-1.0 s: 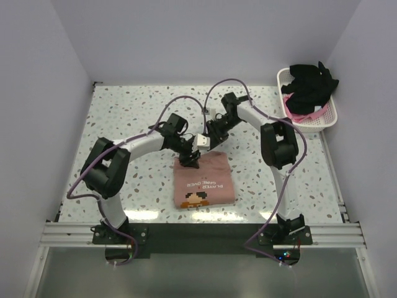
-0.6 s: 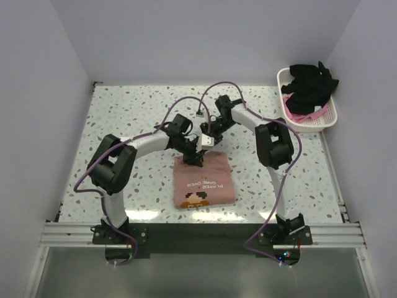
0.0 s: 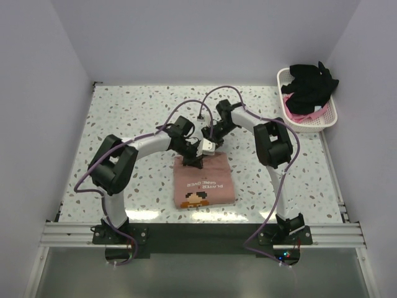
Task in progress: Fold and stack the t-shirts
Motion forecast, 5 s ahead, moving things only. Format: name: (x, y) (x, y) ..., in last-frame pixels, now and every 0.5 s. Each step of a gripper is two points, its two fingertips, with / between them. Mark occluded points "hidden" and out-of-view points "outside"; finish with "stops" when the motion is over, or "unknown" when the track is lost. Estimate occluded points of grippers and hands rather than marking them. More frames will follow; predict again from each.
folded pink printed t-shirt: (203, 180) (203, 178) (203, 175) (203, 174) (203, 174) (203, 174) (203, 174) (201, 172) (200, 165) (200, 159) (200, 159)
robot's left gripper: (203, 167)/(203, 167) (206, 157)/(206, 157) (203, 149)/(203, 149) (198, 144)/(198, 150) (180, 139)/(182, 147) (183, 145)/(186, 151) (181, 149)/(184, 153) (179, 151)/(179, 151) (174, 144)/(174, 144) (168, 134)/(175, 141) (191, 157)/(195, 163)
robot's right gripper: (203, 156)/(205, 155) (203, 158)/(205, 157) (204, 159)/(205, 158) (204, 158)/(207, 156) (217, 138)/(222, 131) (223, 151)/(226, 145) (224, 153)/(226, 149) (225, 151)/(225, 151) (225, 140)/(225, 140) (219, 134)/(227, 128) (204, 149)/(212, 147)

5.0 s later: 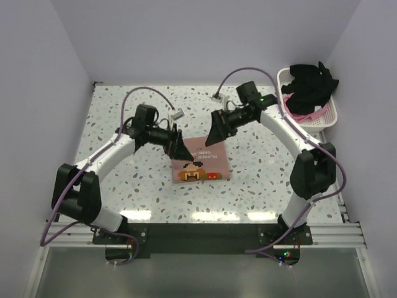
folded pink printed t-shirt: (200, 159) (200, 159) (192, 155) (190, 153) (174, 138) (134, 118) (123, 114) (122, 114) (122, 114) (126, 104) (127, 100)
robot's left gripper: (188, 151)/(193, 158) (191, 180)/(196, 175) (172, 164)/(180, 160) (177, 135)/(191, 149) (174, 146)/(187, 158) (114, 121)/(131, 125) (105, 114)/(122, 120) (101, 122)/(119, 129) (112, 140)/(130, 144) (117, 121)/(134, 123) (119, 116)/(135, 119)
robot's right gripper: (206, 145)/(214, 141) (206, 173)/(214, 179) (215, 167)/(223, 174) (228, 139)/(240, 137) (238, 144)/(253, 139) (243, 143)/(259, 137) (244, 141)/(259, 135) (243, 141)/(258, 135) (242, 146)/(257, 141) (243, 146)/(257, 141) (242, 139)/(257, 133)

